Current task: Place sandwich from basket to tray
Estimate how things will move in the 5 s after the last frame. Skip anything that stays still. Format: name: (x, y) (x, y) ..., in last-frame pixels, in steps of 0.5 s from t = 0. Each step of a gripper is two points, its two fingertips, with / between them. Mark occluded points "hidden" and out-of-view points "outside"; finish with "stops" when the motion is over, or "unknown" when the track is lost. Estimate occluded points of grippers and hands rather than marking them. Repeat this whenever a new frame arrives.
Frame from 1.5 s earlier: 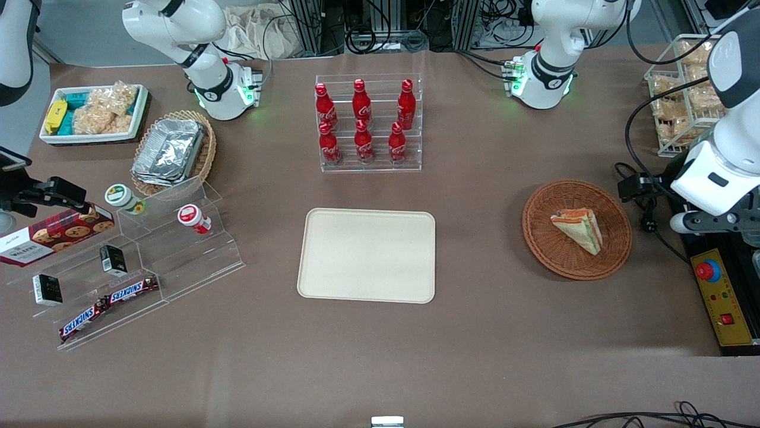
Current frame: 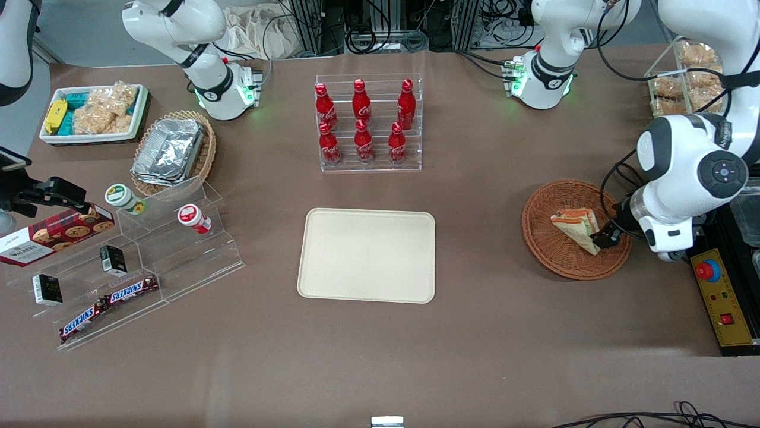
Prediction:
gripper: (602, 243)/(620, 215) (594, 240)/(610, 213) (596, 237)/(611, 210) (589, 238)/(603, 212) (581, 241)/(593, 215) (580, 235)/(586, 224) (600, 211)/(604, 206) (612, 202)/(620, 199) (495, 229)/(503, 230) (426, 252)/(434, 252) (415, 257)/(422, 257)

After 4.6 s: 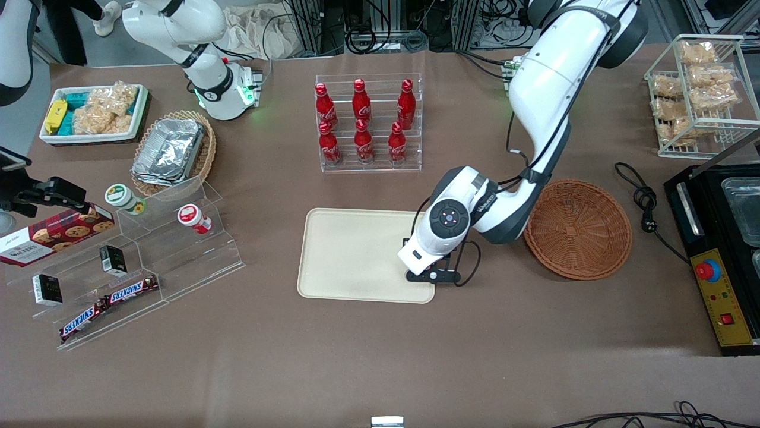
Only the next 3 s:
gripper: (421, 254)/(428, 254) (414, 257)/(422, 257) (411, 257)/(436, 256) (438, 242)/(475, 235) (541, 208)/(585, 196) (615, 197)/(661, 188) unknown

